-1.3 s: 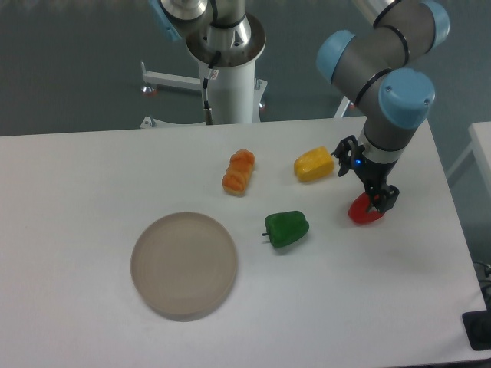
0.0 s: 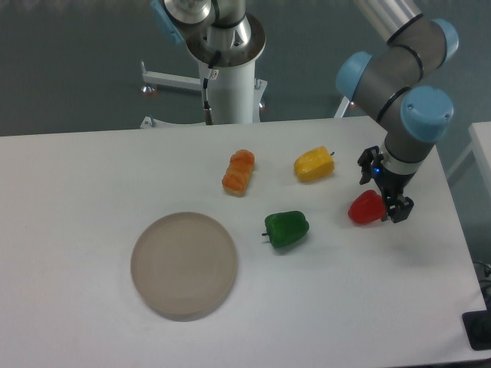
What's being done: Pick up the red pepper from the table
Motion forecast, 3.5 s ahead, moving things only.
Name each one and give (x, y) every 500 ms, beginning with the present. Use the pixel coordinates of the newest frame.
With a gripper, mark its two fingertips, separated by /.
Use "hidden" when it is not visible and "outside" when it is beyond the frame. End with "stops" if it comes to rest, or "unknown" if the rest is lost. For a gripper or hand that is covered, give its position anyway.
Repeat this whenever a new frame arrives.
red pepper: (367, 208) (367, 208) (365, 207) (352, 206) (339, 205) (335, 198) (337, 189) (337, 190)
gripper: (385, 215)/(365, 182) (374, 220)/(355, 188) (370, 218)/(354, 191) (374, 209)/(368, 202) (334, 213)/(328, 208) (334, 200)/(329, 195) (337, 194)/(333, 188) (337, 194)/(333, 189)

